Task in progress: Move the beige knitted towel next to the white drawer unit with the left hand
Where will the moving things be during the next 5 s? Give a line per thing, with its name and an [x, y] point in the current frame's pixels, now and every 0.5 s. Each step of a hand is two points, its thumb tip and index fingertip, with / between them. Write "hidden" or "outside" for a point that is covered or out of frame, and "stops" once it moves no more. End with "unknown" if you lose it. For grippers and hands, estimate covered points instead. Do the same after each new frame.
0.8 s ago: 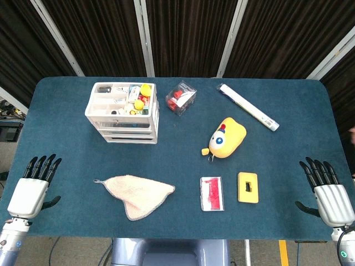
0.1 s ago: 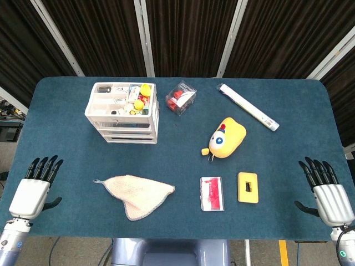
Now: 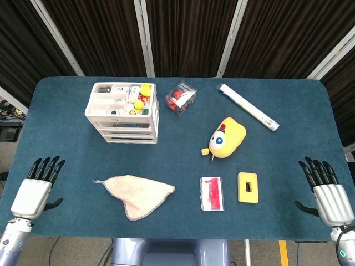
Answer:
beige knitted towel: [138, 194] [138, 194] [138, 194] [139, 194] [142, 190] [143, 180] [139, 173] [141, 167] [144, 161] [146, 158] [149, 158]
left robot hand: [63, 199]/[65, 161] [91, 196]/[100, 163] [110, 196]/[121, 169] [122, 194]/[131, 174] [132, 186]/[137, 176] [140, 176]/[145, 173] [140, 168]/[143, 170] [143, 161]/[146, 163] [146, 155]/[150, 157] [149, 151]/[153, 153] [152, 151]/[157, 153]

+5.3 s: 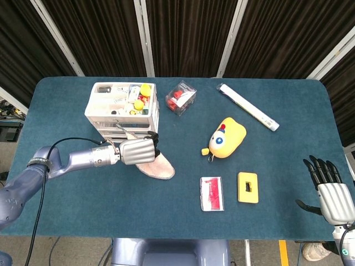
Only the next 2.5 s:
left robot hand: [154, 151]/[159, 153] [156, 148]/[160, 150] [154, 151]/[165, 149] [148, 162]/[169, 155] [120, 177]/[142, 162] [79, 191]/[82, 157]

